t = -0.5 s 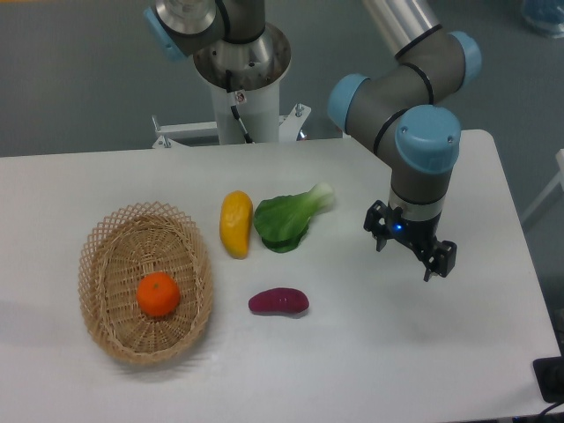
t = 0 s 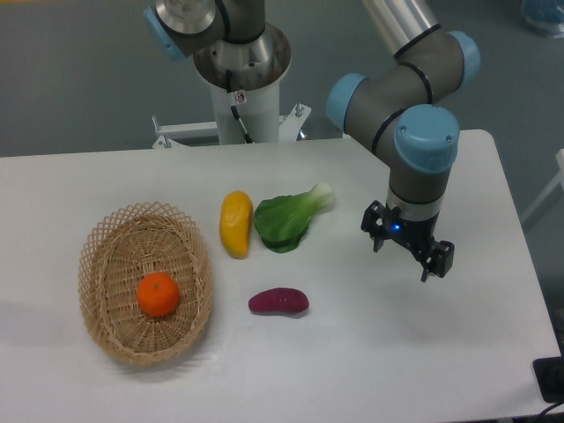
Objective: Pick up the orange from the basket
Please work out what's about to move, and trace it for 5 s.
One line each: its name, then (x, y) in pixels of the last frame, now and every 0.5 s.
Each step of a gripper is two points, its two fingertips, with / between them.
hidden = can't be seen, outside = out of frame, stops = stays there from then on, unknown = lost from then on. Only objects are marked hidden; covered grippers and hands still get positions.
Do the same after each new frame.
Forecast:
orange: (158, 294) (158, 294) (158, 294) (158, 294) (158, 294) (158, 294) (158, 294) (159, 297) (159, 300) (160, 302) (209, 305)
gripper: (425, 276)/(381, 249) (421, 276)/(376, 250) (371, 290)/(322, 270) (313, 303)/(261, 290) (223, 316)/(174, 294) (177, 309)/(133, 284) (175, 302)/(135, 276) (173, 301)/(135, 275) (176, 306)/(153, 292) (171, 308)/(155, 299) (223, 311)/(202, 303)

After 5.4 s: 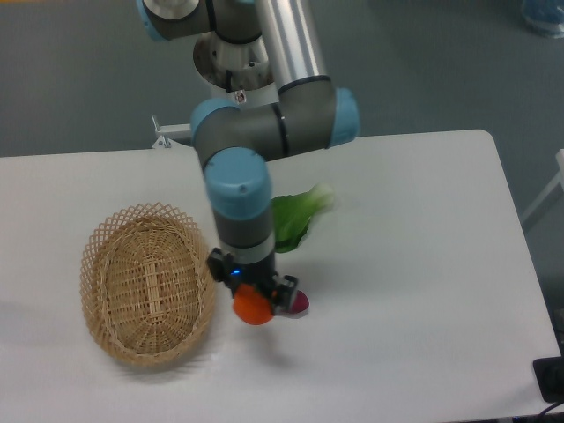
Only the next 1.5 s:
orange: (254, 304) (352, 285) (380, 283) (403, 281)
gripper: (269, 308)/(249, 300) (363, 290)/(342, 280) (412, 284)/(391, 271) (418, 289)/(397, 276)

